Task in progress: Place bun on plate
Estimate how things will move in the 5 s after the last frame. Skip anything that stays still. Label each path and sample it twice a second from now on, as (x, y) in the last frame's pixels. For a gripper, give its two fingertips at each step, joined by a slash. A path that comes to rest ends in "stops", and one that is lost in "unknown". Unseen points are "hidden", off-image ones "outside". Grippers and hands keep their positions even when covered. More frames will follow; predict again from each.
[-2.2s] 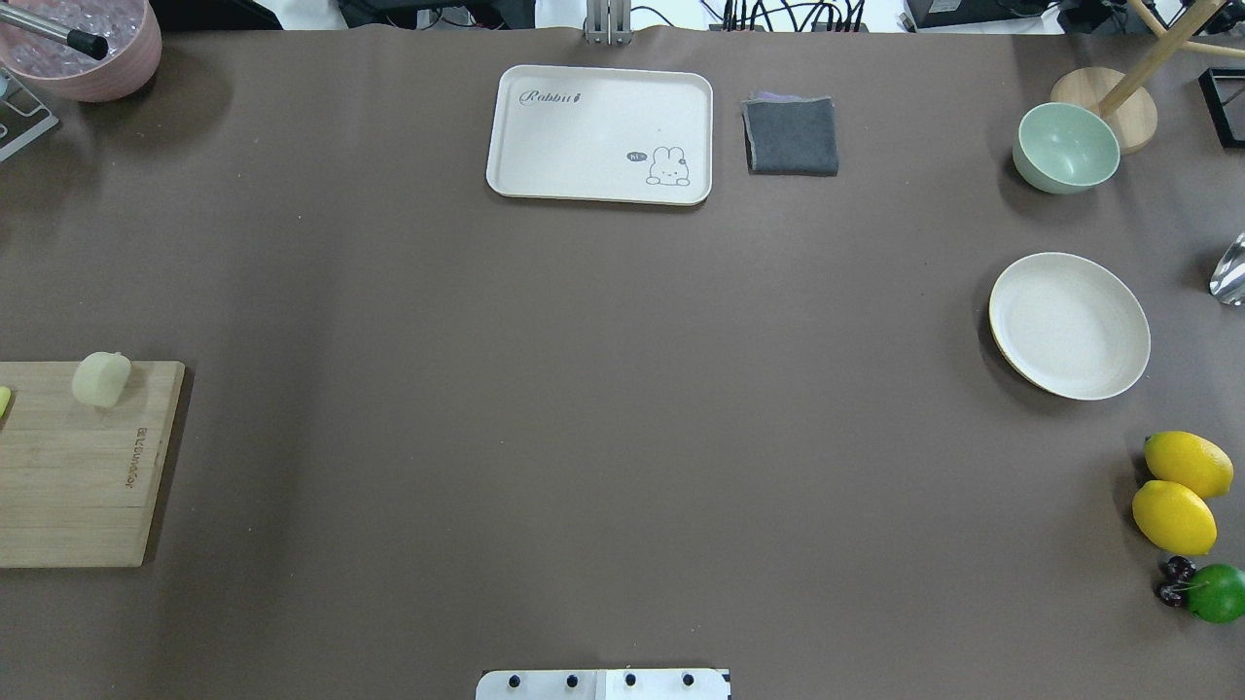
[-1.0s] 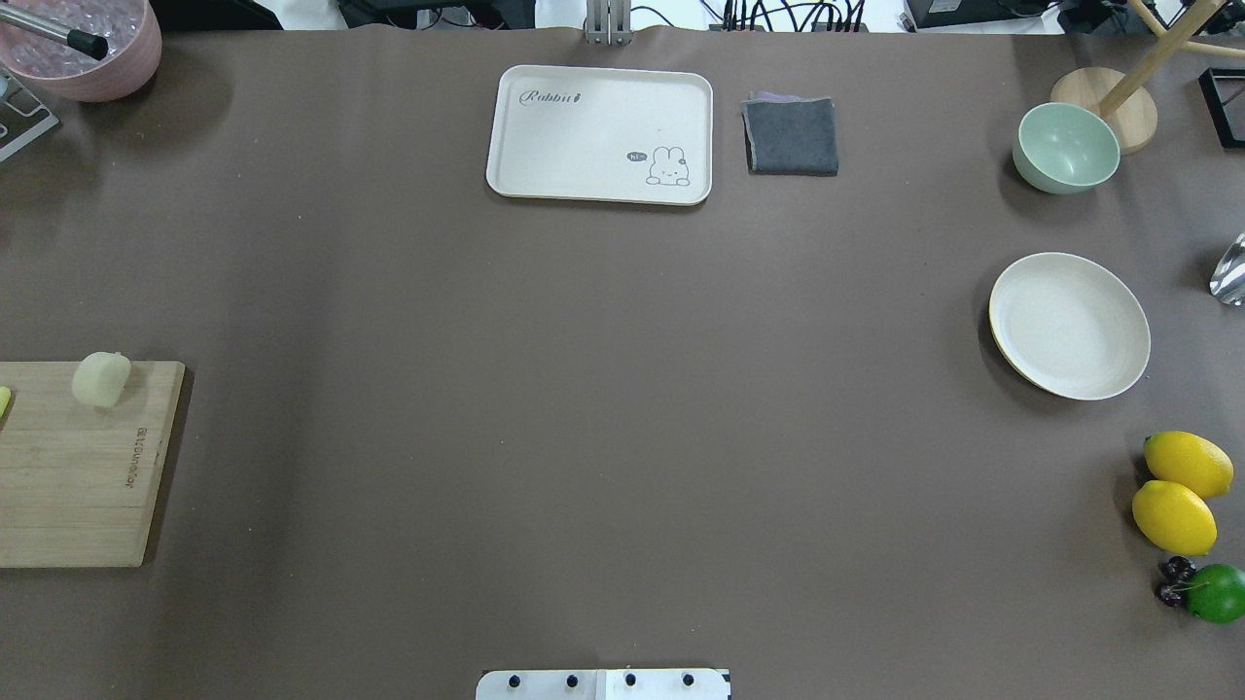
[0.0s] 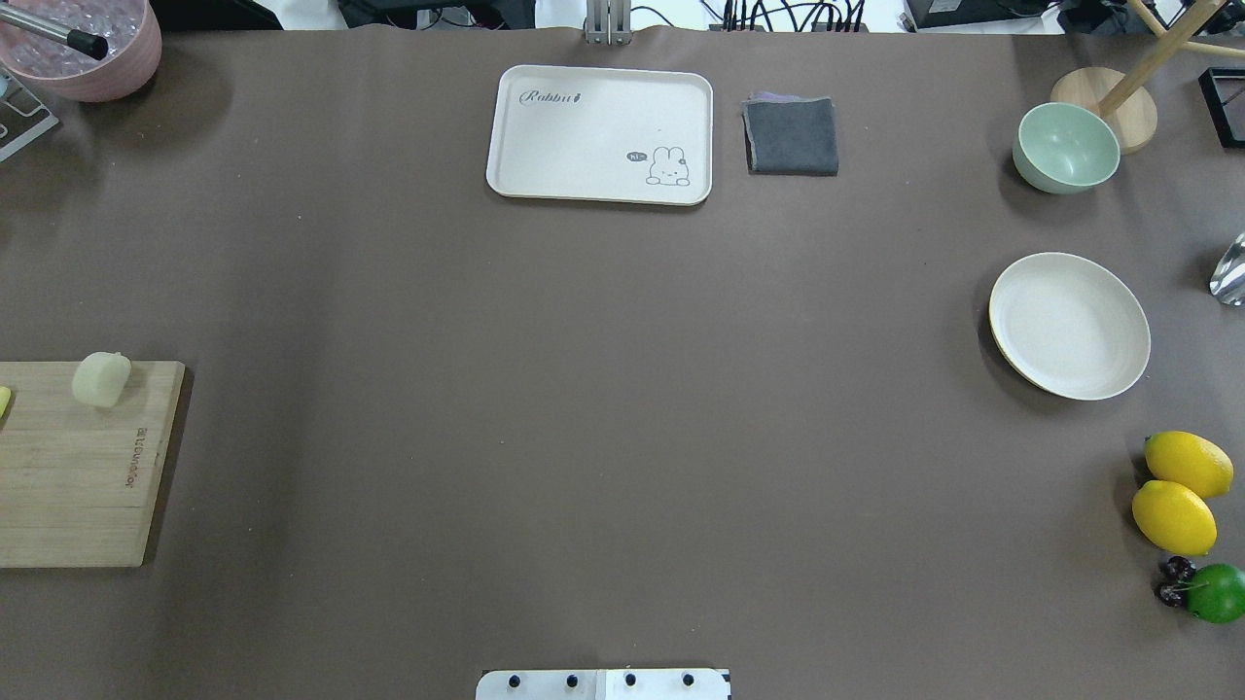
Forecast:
round white plate: (1070, 327) (1070, 327) (1070, 327) (1070, 327) (1070, 327) (1070, 327) (1068, 329) (1063, 337) (1037, 322) (944, 279) (792, 271)
robot's right gripper: outside outside outside outside (1156, 271)/(1218, 265) (1125, 310)/(1183, 303) (1110, 334)/(1165, 325) (1124, 331)/(1133, 329) (1112, 320)/(1115, 320) (1026, 260)/(1029, 261) (857, 275)/(860, 276)

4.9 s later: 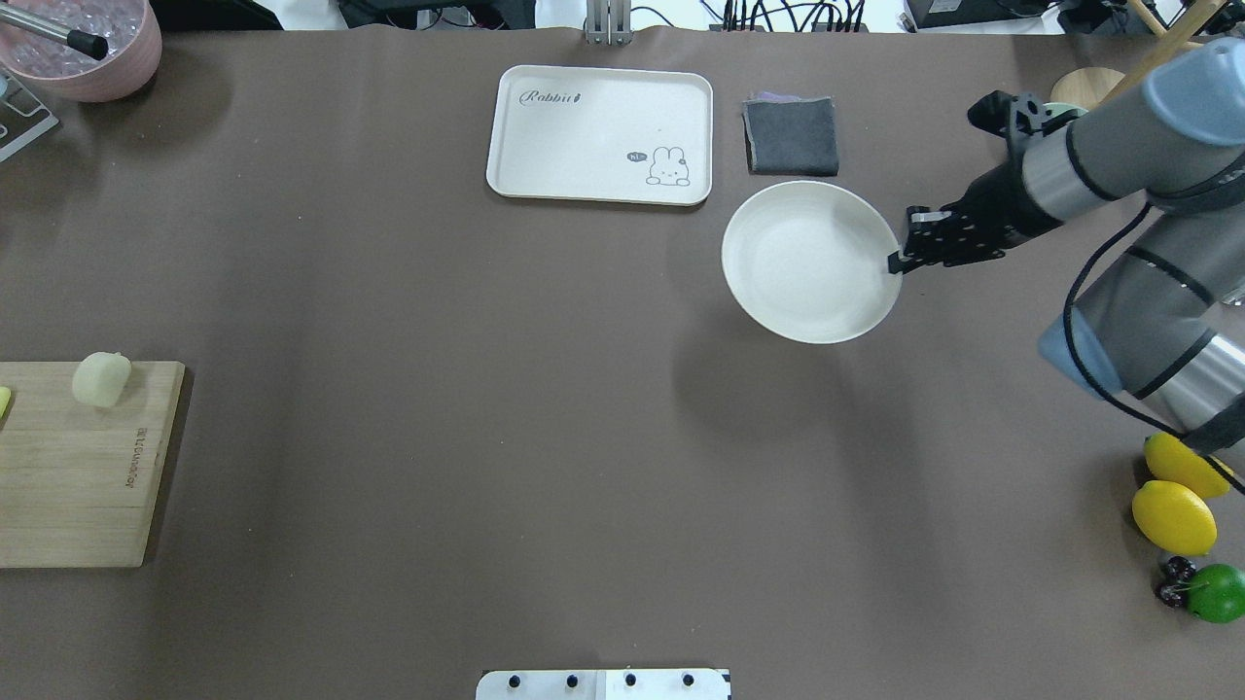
round white plate: (811, 262) (718, 301) (625, 340) (581, 367) (577, 385) (574, 401) stops
pale steamed bun: (101, 379) (101, 379) (101, 379) (101, 379) (101, 379) (101, 379) (101, 379) (101, 379) (108, 378) (118, 364) (189, 301)
robot's left gripper: outside outside outside (12, 268)/(78, 272) (44, 289)/(109, 297) (65, 325)/(132, 338) (58, 359)/(123, 374) (74, 377)/(128, 391) (89, 375)/(124, 385) (114, 368)/(122, 370) (185, 305)/(193, 306)
robot's right gripper: (894, 266)/(896, 267) (748, 310)/(751, 310) (676, 347)/(679, 348) (654, 391)/(657, 392) (652, 405)/(659, 407) (635, 372)/(696, 384) (649, 327)/(718, 346) (656, 308)/(724, 328) (657, 304)/(726, 325) (671, 287)/(740, 310) (730, 247)/(804, 277)

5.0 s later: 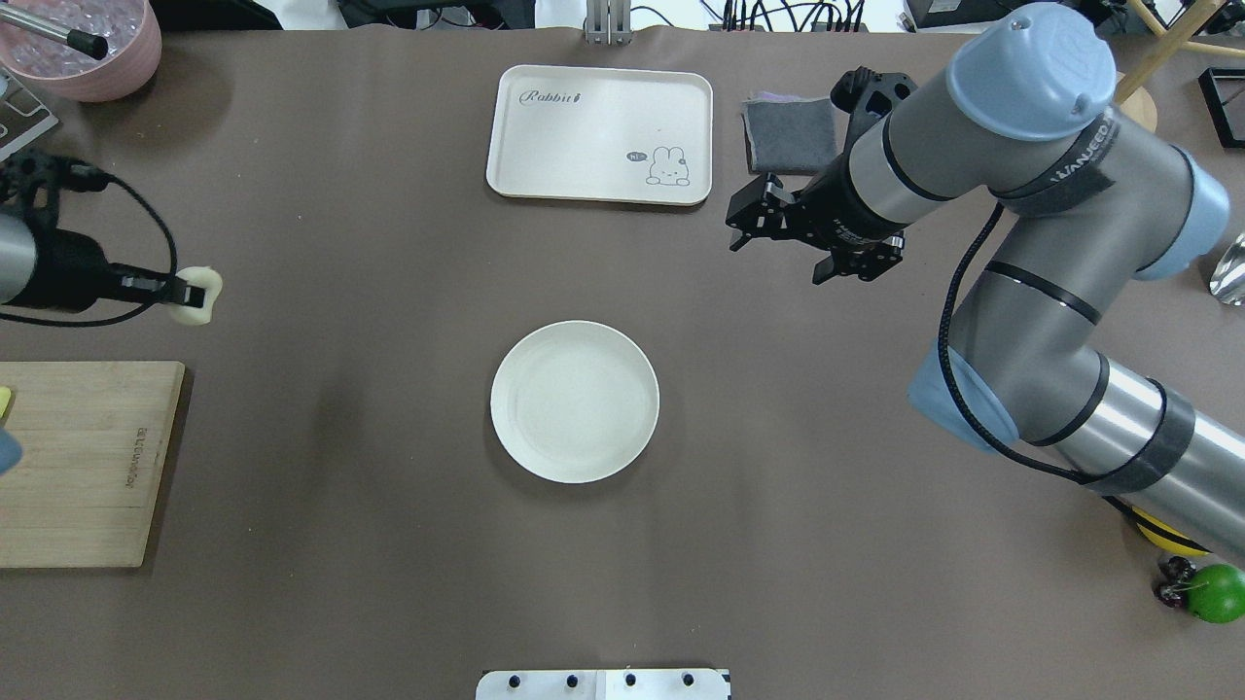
pale steamed bun: (194, 296) (314, 271) (493, 342) (562, 421) (576, 441) (576, 430) stops
robot's left gripper: (197, 299)/(204, 300) (384, 279)/(390, 278) (512, 348)/(520, 347) (554, 421)/(574, 420) (560, 435)/(580, 435) (566, 430)/(591, 429) (553, 423)/(607, 421) (535, 386)/(608, 383) (425, 266)/(502, 261) (279, 189)/(357, 178) outside/(85, 132)
robot's right gripper: (736, 246)/(811, 276) (857, 258)/(937, 276) (917, 269)/(996, 283) (948, 273)/(1028, 283) (952, 269)/(1032, 282) (950, 267)/(1030, 280) (949, 265)/(1028, 278) (955, 264)/(1035, 277) (1028, 281)/(1108, 287) (1216, 301)/outside outside

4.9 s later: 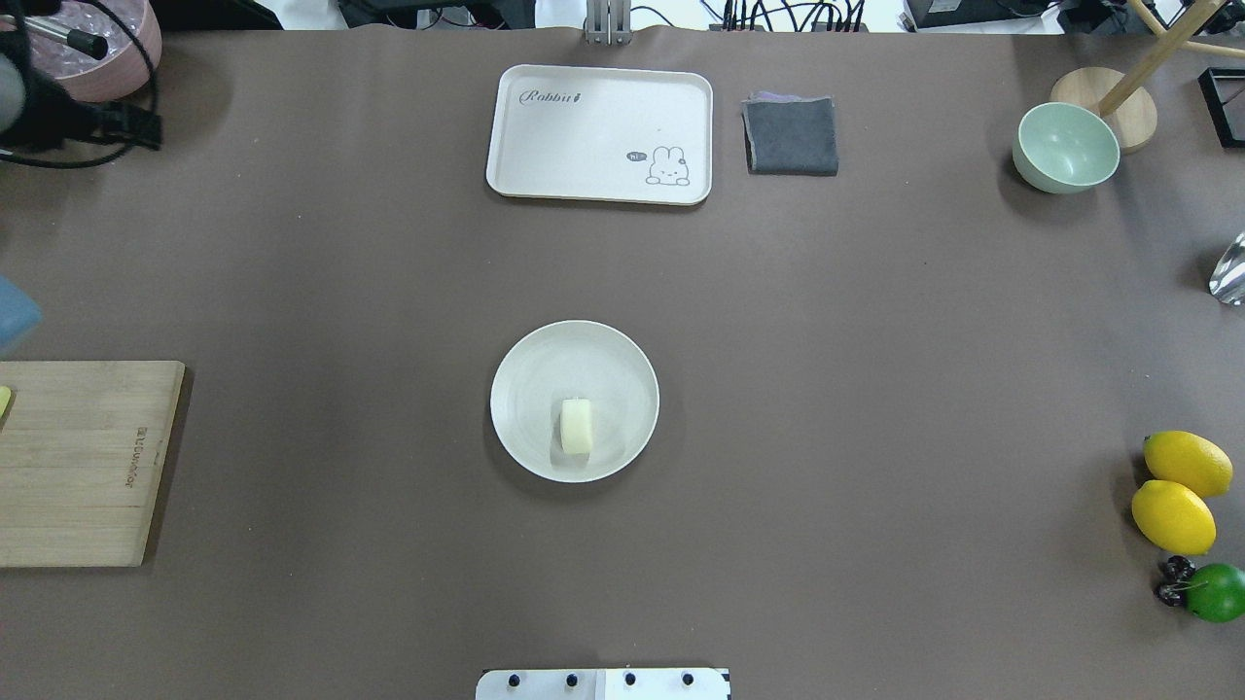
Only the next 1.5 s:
robot's left gripper: (63, 138)/(152, 140) outside outside outside

